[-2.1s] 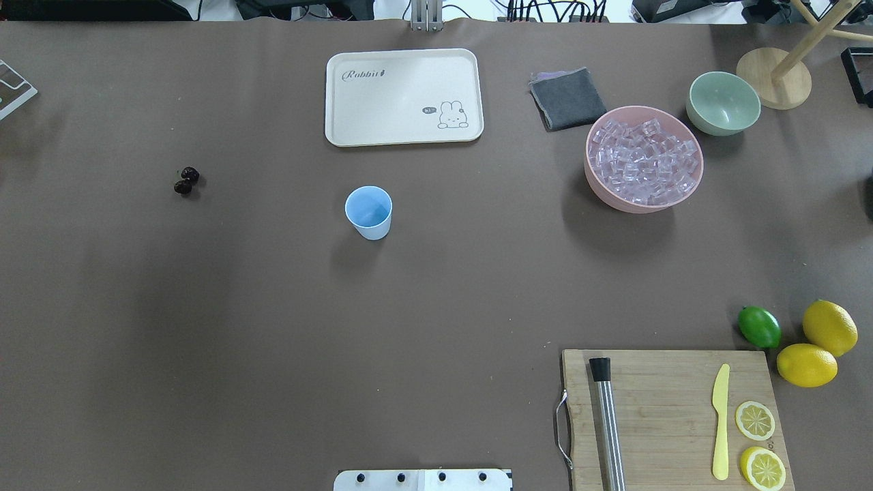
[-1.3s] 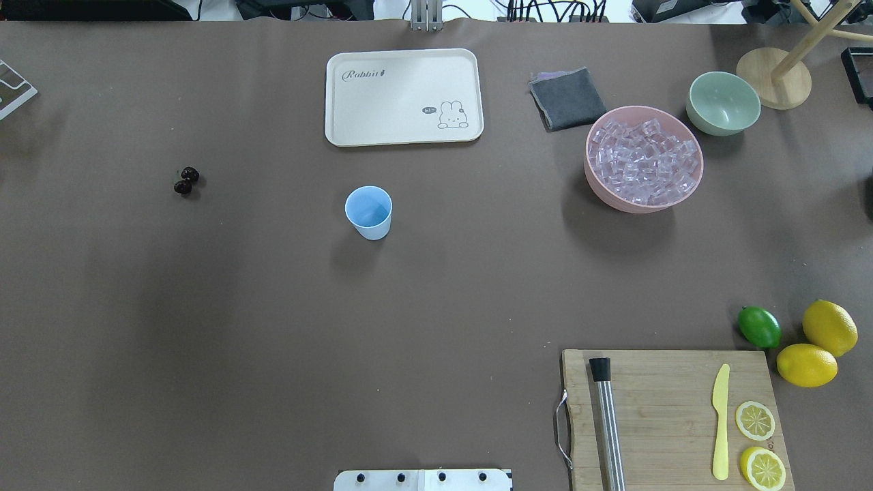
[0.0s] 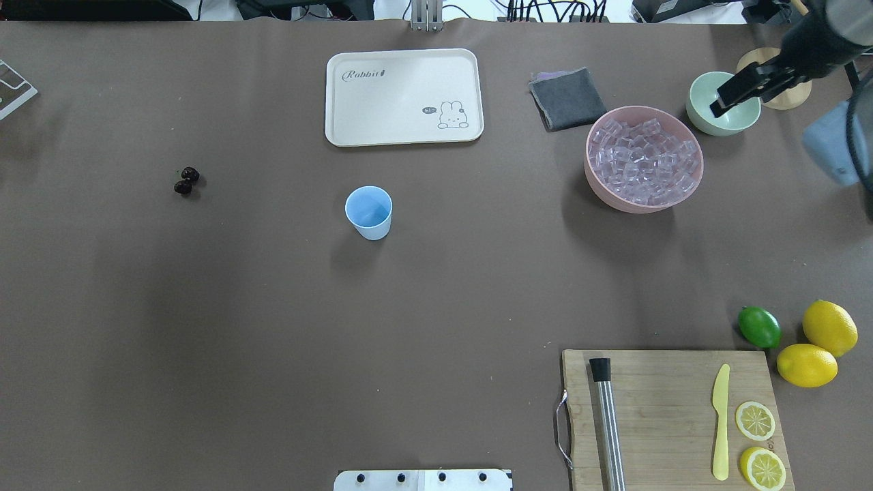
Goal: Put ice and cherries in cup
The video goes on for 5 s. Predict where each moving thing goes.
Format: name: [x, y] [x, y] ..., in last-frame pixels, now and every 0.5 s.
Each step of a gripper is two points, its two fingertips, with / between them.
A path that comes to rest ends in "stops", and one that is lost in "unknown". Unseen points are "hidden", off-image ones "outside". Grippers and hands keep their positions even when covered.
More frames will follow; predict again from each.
clear ice cube: [626, 172] [626, 172] [626, 172] [626, 172] [626, 172] [628, 170] [631, 166] [623, 156] [593, 130] [451, 142] [368, 187]
robot's right gripper: [713, 112]/[758, 98] [615, 146]/[659, 130] [615, 159]/[656, 141] [622, 166]/[660, 148] [619, 171]/[654, 155] [621, 175]/[650, 161] [629, 173]/[639, 168] [632, 151]/[642, 148] [566, 121]/[577, 118] [432, 138]/[445, 136] [363, 184]/[375, 181]

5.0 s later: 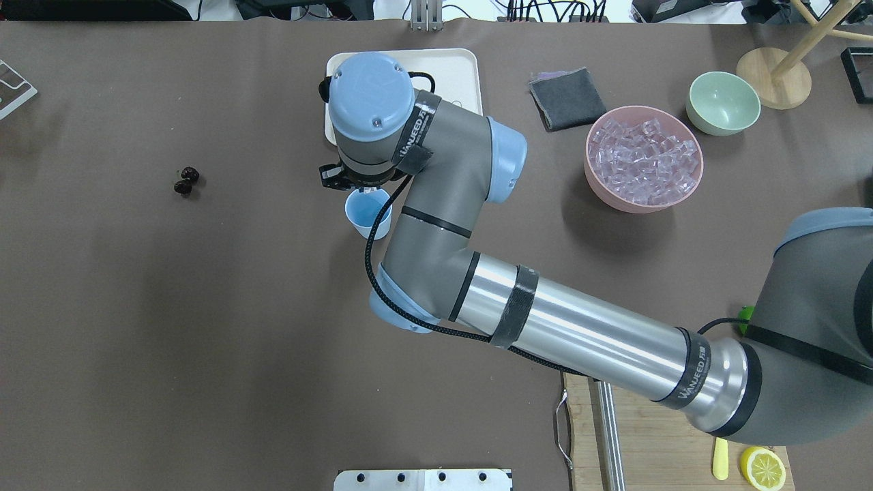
clear ice cube: [367, 188] [369, 215] stops
clear ice cube: [617, 166] [617, 166] [617, 166] [617, 166] [617, 166] [617, 166] [617, 166] [617, 166] [617, 166] [597, 163] [542, 153]
robot's right gripper: [362, 185]/[375, 182] [362, 199]/[374, 196] [356, 179]/[399, 170] [484, 144]/[536, 131] [582, 135]/[622, 109] [603, 140]/[635, 111] [606, 157]/[635, 128] [611, 165]/[640, 137] [614, 167]/[639, 144] [619, 161]/[628, 152] [616, 141]/[625, 133]

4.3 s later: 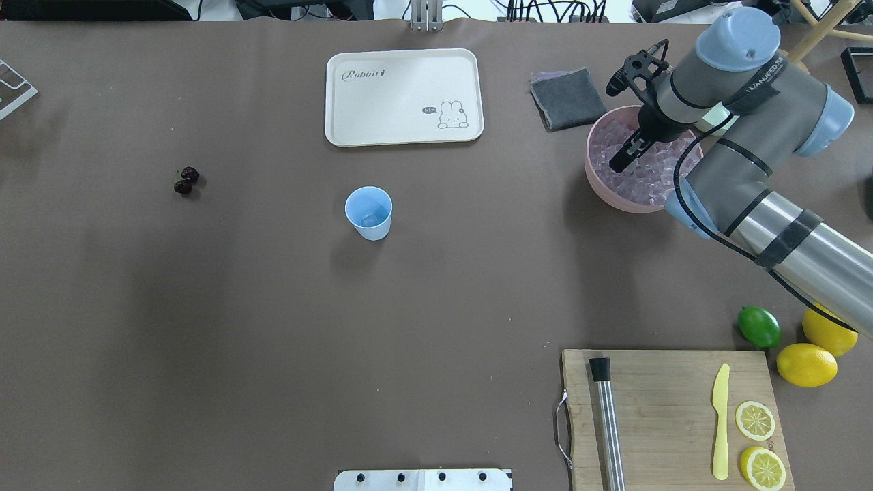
clear ice cube: [617, 166] [562, 157] [508, 147] [452, 146] [391, 176] [365, 193] [365, 201] [365, 213] stops
robot's left gripper: outside outside outside outside outside outside outside outside outside/[43, 80] [120, 112]/[166, 119] [143, 140]/[187, 148]
robot's right gripper: [617, 164]/[633, 148] [619, 153]/[628, 145] [569, 119]/[580, 113] [424, 141]/[439, 137] [355, 179]/[370, 175] [359, 184]/[373, 180] [356, 191]/[370, 187] [336, 192]/[379, 177] [417, 123]/[469, 109] [677, 80]/[718, 60] [843, 133]/outside

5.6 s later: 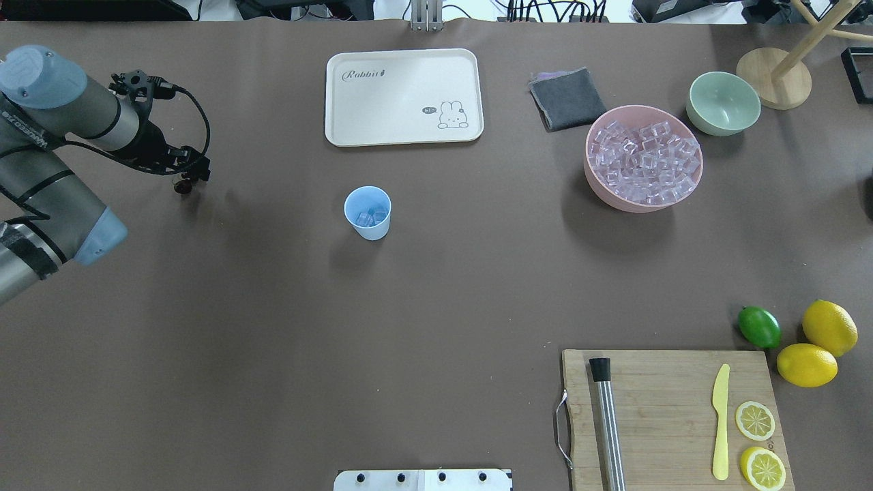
pair of dark cherries: [187, 180] [187, 180] [196, 175] [248, 146] [319, 165] [357, 189] [365, 201] [364, 215] stops
robot's left gripper: [168, 172]/[208, 179] [178, 184]/[197, 187] [191, 179]/[202, 180] [241, 153]/[252, 152] [314, 165]/[325, 163] [352, 192]/[364, 190] [354, 202]/[376, 198] [314, 199]/[362, 191] [142, 152]/[188, 151] outside outside

